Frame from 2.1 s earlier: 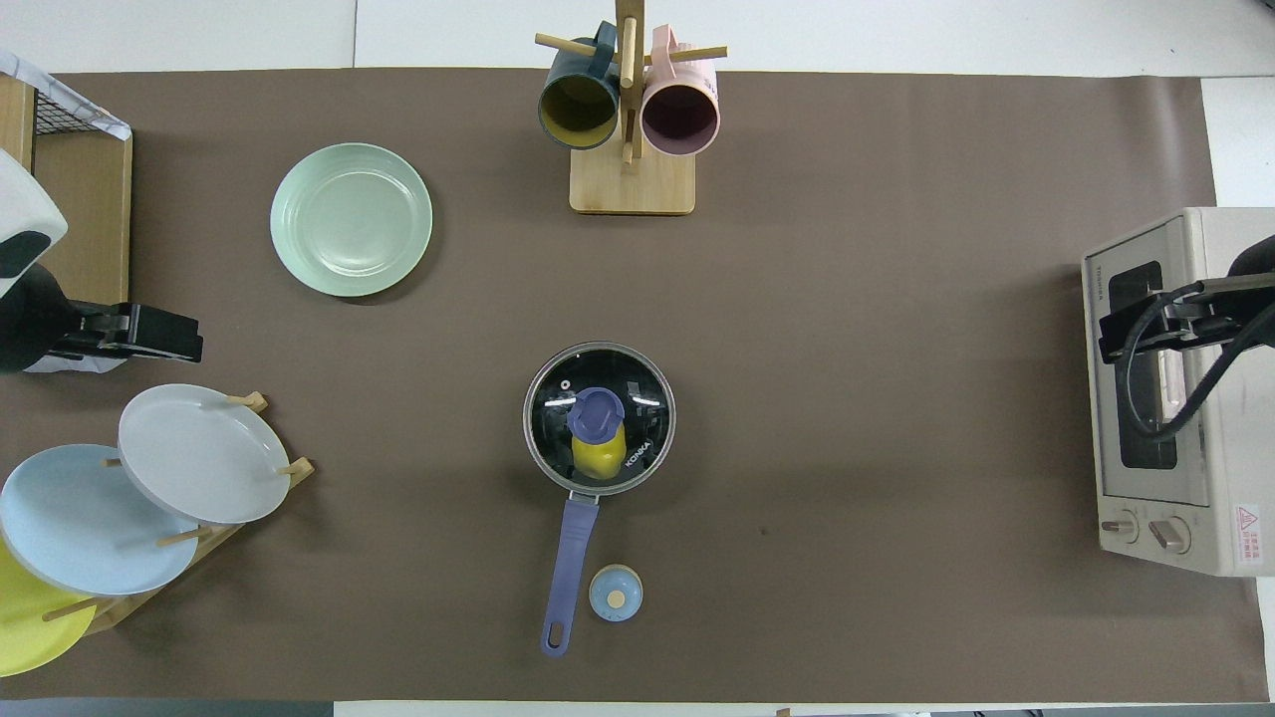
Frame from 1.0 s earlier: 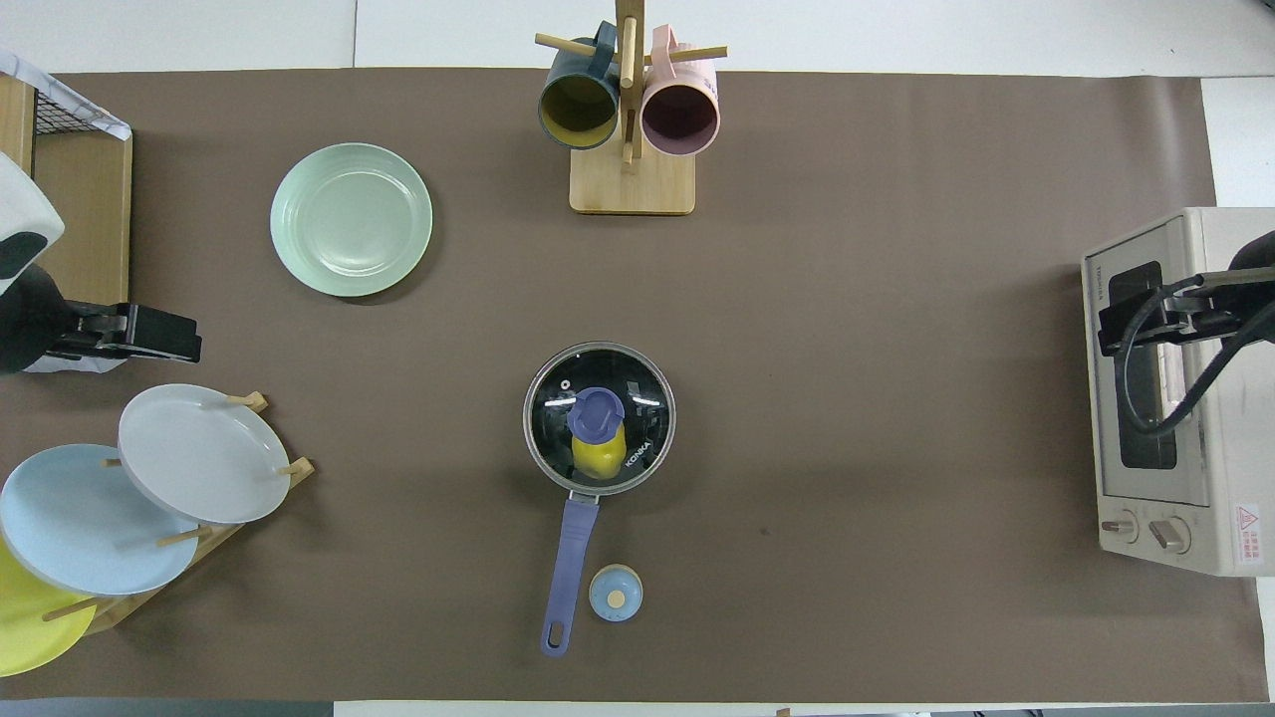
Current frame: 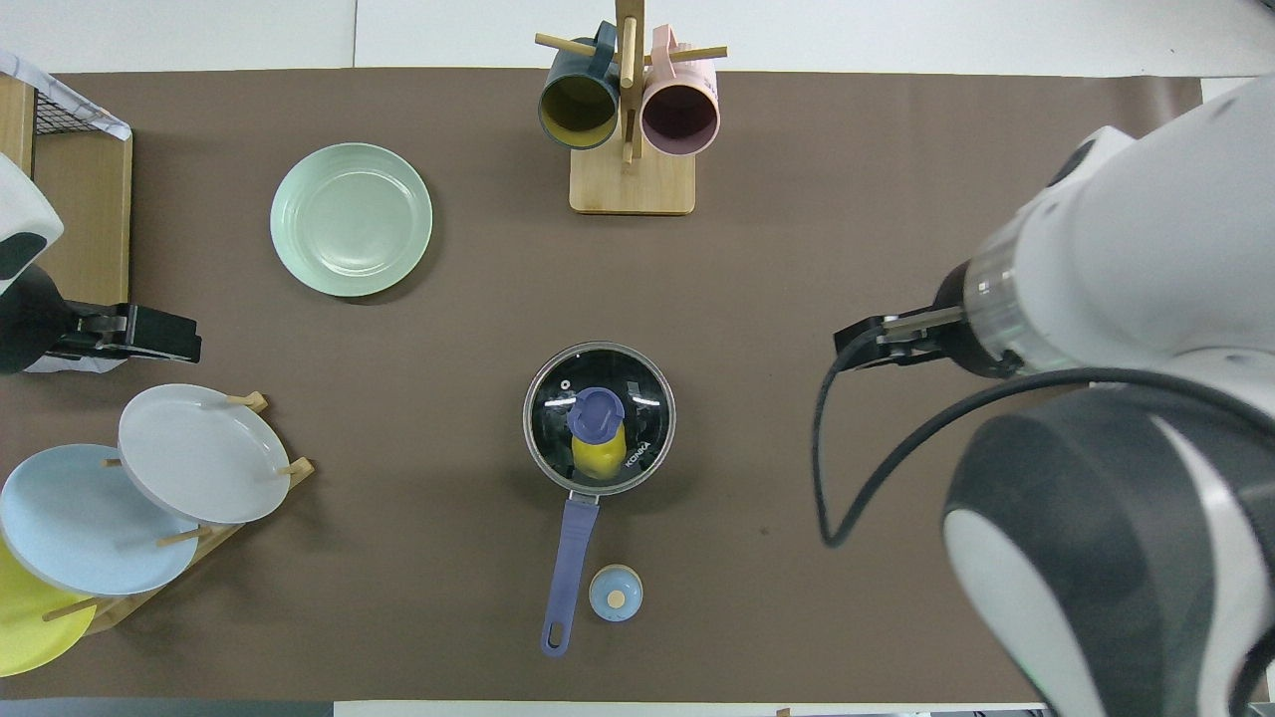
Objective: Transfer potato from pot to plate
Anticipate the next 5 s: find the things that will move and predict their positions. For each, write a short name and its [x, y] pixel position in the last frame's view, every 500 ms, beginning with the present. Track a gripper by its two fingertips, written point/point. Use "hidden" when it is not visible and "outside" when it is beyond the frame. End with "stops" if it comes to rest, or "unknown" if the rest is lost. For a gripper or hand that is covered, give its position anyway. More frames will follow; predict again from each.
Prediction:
glass lid with blue knob: [600, 416] [600, 416] hidden hidden hidden [600, 416] [600, 416] [600, 416] [600, 416] [614, 395] [701, 335]
robot's left gripper: [188, 345]/[75, 344] [188, 338]/[75, 336] [188, 337]/[76, 335] [174, 330]/[62, 331] [171, 311]/[57, 312] [188, 315]/[75, 314] [218, 330]/[107, 325] [222, 338]/[111, 331] [222, 337]/[111, 331] [228, 338]/[117, 331] [359, 345]/[253, 341]
robot's right gripper: [879, 357]/[774, 372] [677, 394]/[584, 404] [643, 404]/[556, 416] [641, 398]/[558, 411] [638, 403]/[558, 417] [635, 413]/[558, 429] [641, 406]/[564, 422] [633, 400]/[567, 414] [623, 400]/[569, 411] [632, 383]/[575, 393] [724, 314]/[669, 330]

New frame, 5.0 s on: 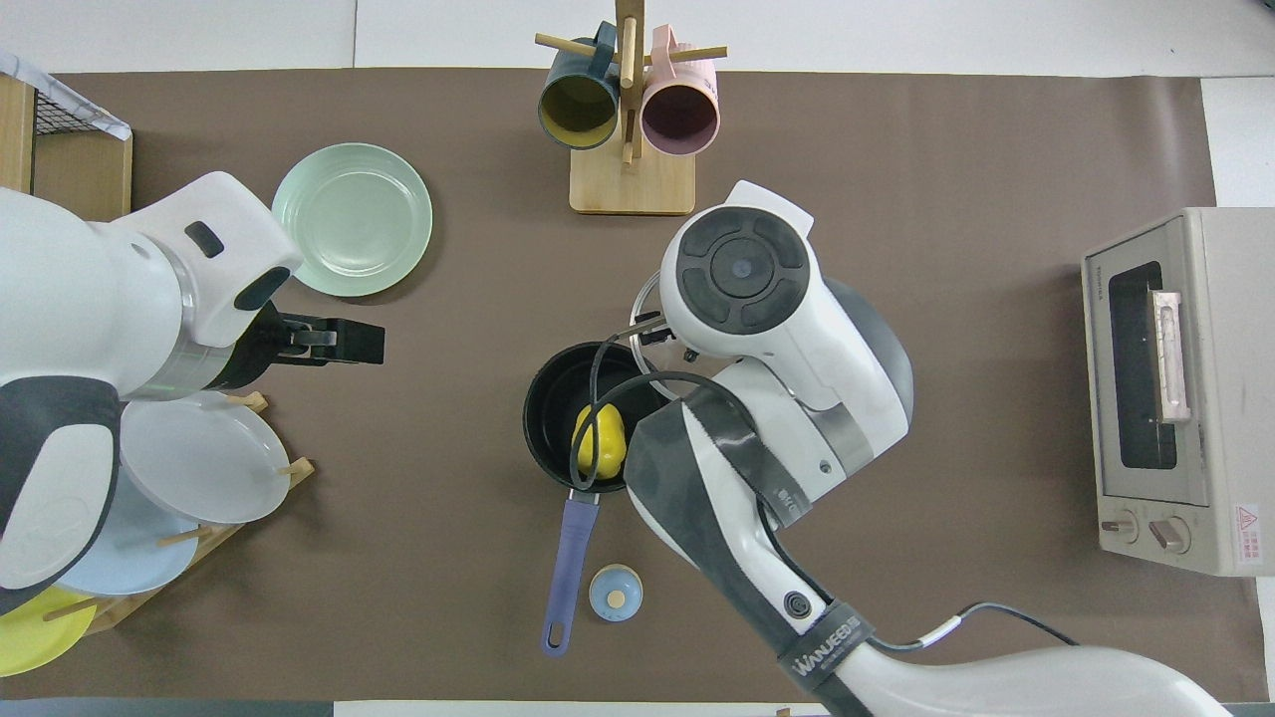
glass lid with blue knob: [705, 333] [822, 293] [883, 302] [903, 309] [918, 311] stops
yellow potato: [598, 440] [598, 440] [598, 440] [598, 440] [598, 440] [598, 440] [599, 440] [603, 440] [587, 428] [522, 372] [321, 222]
robot's left gripper: [365, 346]/[260, 342] [520, 340]/[431, 352] [592, 361]/[516, 378] [606, 382]/[533, 402] [622, 401]/[551, 421] [628, 408]/[558, 428] [634, 412]/[565, 431] [620, 416]/[579, 427] [613, 405]/[571, 416] [493, 299]/[442, 311] [335, 183]/[286, 186]
robot's right gripper: [730, 311]/[675, 326] [885, 261]/[834, 282] [912, 276]/[866, 297] [931, 283]/[886, 305] [945, 286]/[901, 308] [974, 280]/[906, 311] [1022, 294]/[933, 322] [1093, 328]/[988, 359] [1155, 325]/[1045, 350] [1143, 326]/[1038, 347] [1165, 324]/[1059, 342]

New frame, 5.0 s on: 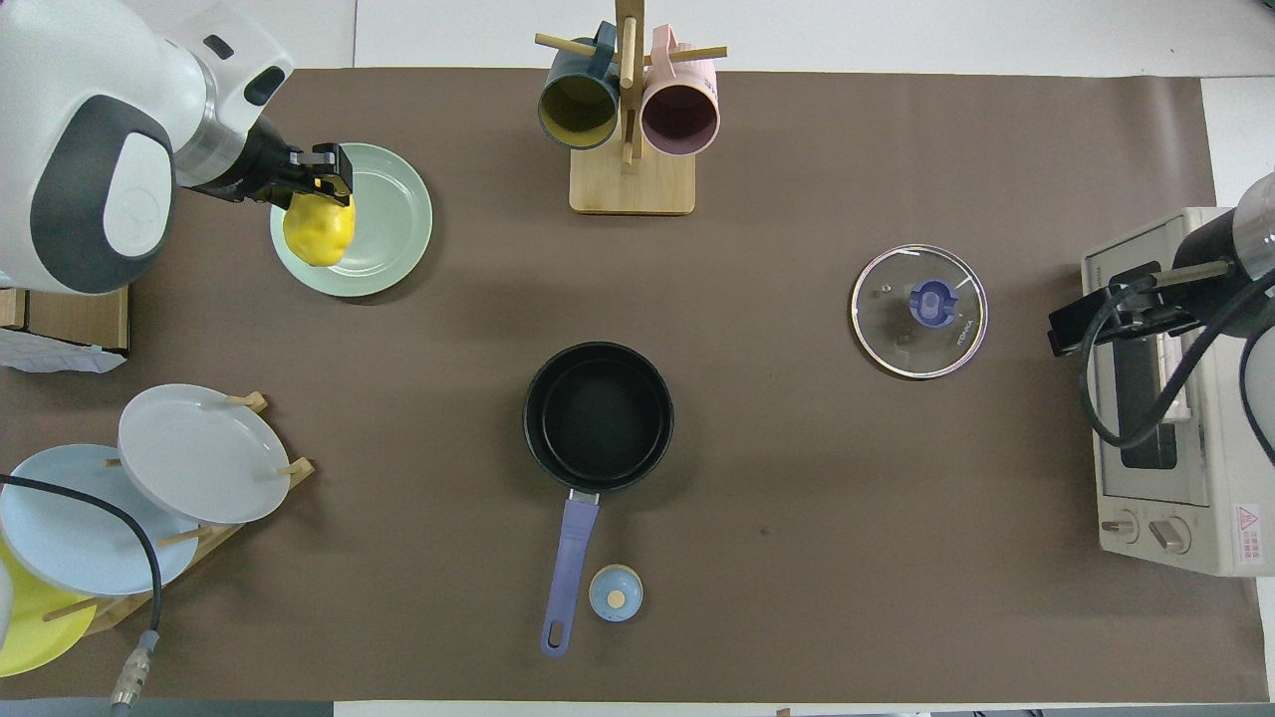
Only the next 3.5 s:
yellow potato: [319, 223] [340, 208] [346, 216] [356, 220] [380, 219] [400, 219] stops
robot's left gripper: [339, 191]/[290, 195] [361, 178]/[320, 176] [364, 198]/[324, 195] [352, 176]/[277, 170] [221, 194]/[118, 195] [157, 317]/[40, 319] [171, 350]/[58, 352] [173, 352]/[59, 354]
robot's right gripper: [1163, 324]/[1057, 342] [1191, 319]/[1084, 334] [1194, 323]/[1086, 337] [1219, 318]/[1105, 334] stops

